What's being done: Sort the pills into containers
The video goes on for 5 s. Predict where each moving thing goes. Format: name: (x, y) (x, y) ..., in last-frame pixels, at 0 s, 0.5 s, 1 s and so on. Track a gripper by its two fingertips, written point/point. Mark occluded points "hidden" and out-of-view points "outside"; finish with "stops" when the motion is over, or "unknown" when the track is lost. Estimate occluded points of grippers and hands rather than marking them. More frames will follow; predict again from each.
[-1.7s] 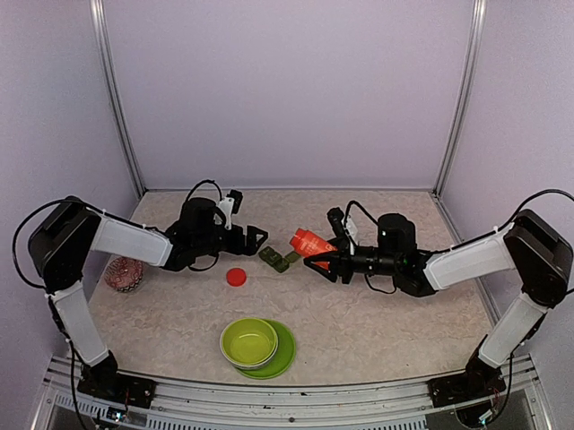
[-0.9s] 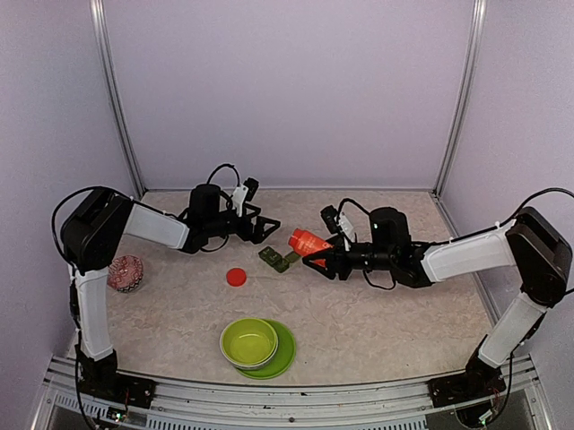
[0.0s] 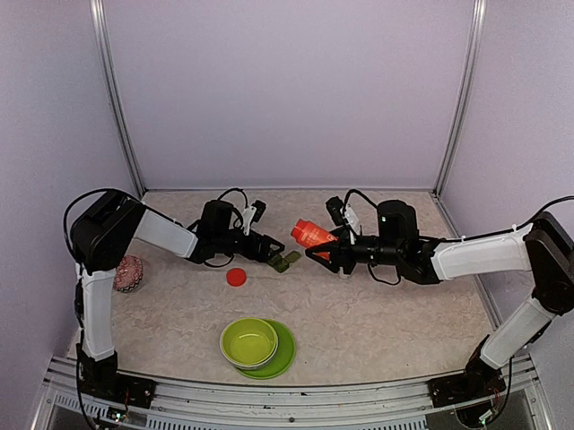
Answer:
red pill bottle: (316, 239) (316, 241) (317, 243) (317, 245) (317, 245) (317, 247) (316, 257) (314, 263) (311, 267) stops
robot's left gripper: (263, 240)/(283, 248) (270, 254)/(287, 263) (270, 255)/(287, 262) (270, 255)/(289, 262) (273, 253)/(290, 260) stops
robot's right gripper: (308, 251)/(317, 240) (310, 254)/(319, 243) (310, 256)/(319, 245) (311, 256)/(319, 245) (310, 258)/(319, 247) (310, 258)/(319, 247) (310, 268)/(319, 258) (309, 278)/(319, 268) (305, 277)/(315, 268) (304, 281)/(314, 271) (304, 283)/(313, 274)

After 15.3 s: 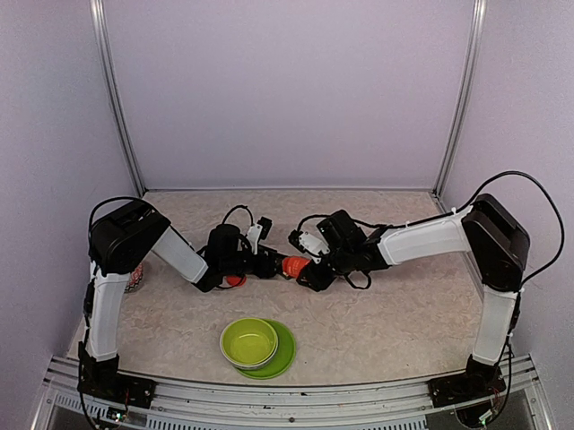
red pill bottle: (300, 268) (303, 263) (309, 264) (314, 256) (316, 255) (317, 255) (317, 255) (324, 255) (336, 247) (348, 240) (347, 241)
robot's left gripper: (276, 253)/(289, 260) (276, 253)/(289, 260) (276, 254)/(289, 260) (275, 255)/(289, 262) (274, 257)/(290, 267) (275, 255)/(290, 265) (274, 254)/(290, 264) (274, 233)/(293, 243) (240, 228)/(271, 233) (218, 256)/(250, 260) (219, 271)/(246, 275)
robot's right gripper: (299, 281)/(310, 270) (301, 277)/(312, 264) (305, 278)/(316, 265) (307, 270)/(317, 256) (308, 269)/(318, 255) (309, 270)/(319, 255) (309, 270)/(319, 255) (314, 272)/(323, 255) (324, 263)/(333, 244) (334, 256)/(343, 235) (334, 257)/(343, 237)

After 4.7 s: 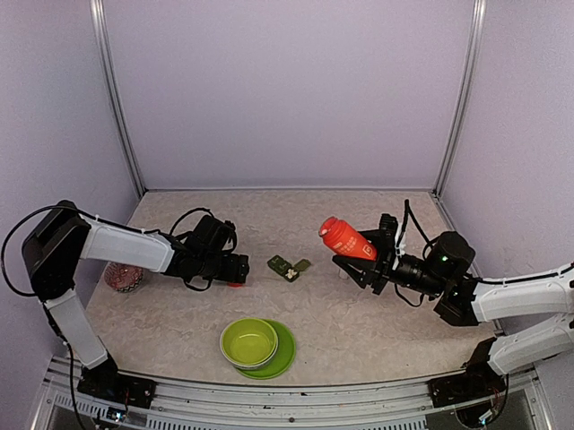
red pill bottle: (348, 241) (347, 242) (346, 242) (344, 247) (340, 252) (337, 254) (336, 252) stops
red bottle cap: (236, 277) hidden hidden (256, 254) (270, 244) (292, 235) (309, 234) (312, 234) (313, 232) (313, 234) (311, 237)
robot's left gripper: (218, 265)/(248, 269) (224, 272)/(248, 275) (226, 276)/(245, 279) (233, 270)/(250, 274) (262, 242)/(276, 244) (287, 232)/(294, 234) (305, 234)/(309, 236) (311, 236)/(315, 238) stops
robot's right gripper: (334, 257)/(343, 236) (334, 257)/(343, 236) (333, 258)/(343, 237) (332, 262)/(341, 242) (328, 269)/(334, 247) (325, 270)/(331, 249) (324, 270)/(330, 249) (324, 267)/(330, 246) (322, 260)/(333, 240) (324, 261)/(335, 240) (321, 265)/(331, 245)

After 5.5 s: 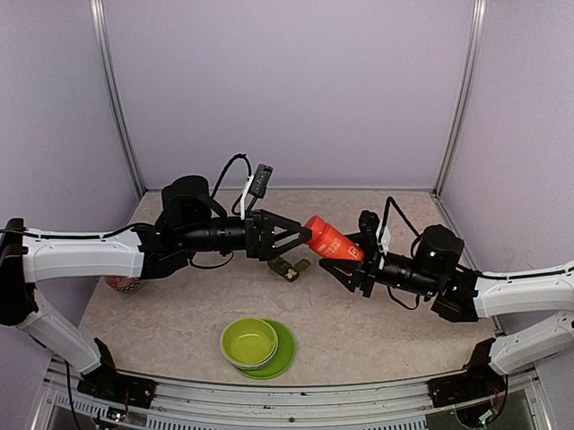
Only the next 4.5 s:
red pill bottle: (335, 243) (328, 232) (321, 241) (316, 248) (319, 246) (321, 243) (314, 252) (311, 255) (311, 253) (306, 255)
red bottle cap: (312, 229) (307, 218) (299, 227) (294, 235) (297, 232) (299, 229) (292, 239) (289, 242) (289, 240) (285, 244)
robot's right gripper: (321, 261)/(330, 242) (314, 250)/(325, 232) (308, 258)/(319, 240) (302, 267)/(312, 249) (299, 274)/(307, 255) (309, 259)/(319, 241) (305, 264)/(316, 245) (298, 278)/(306, 259) (308, 259)/(319, 241) (297, 273)/(306, 254)

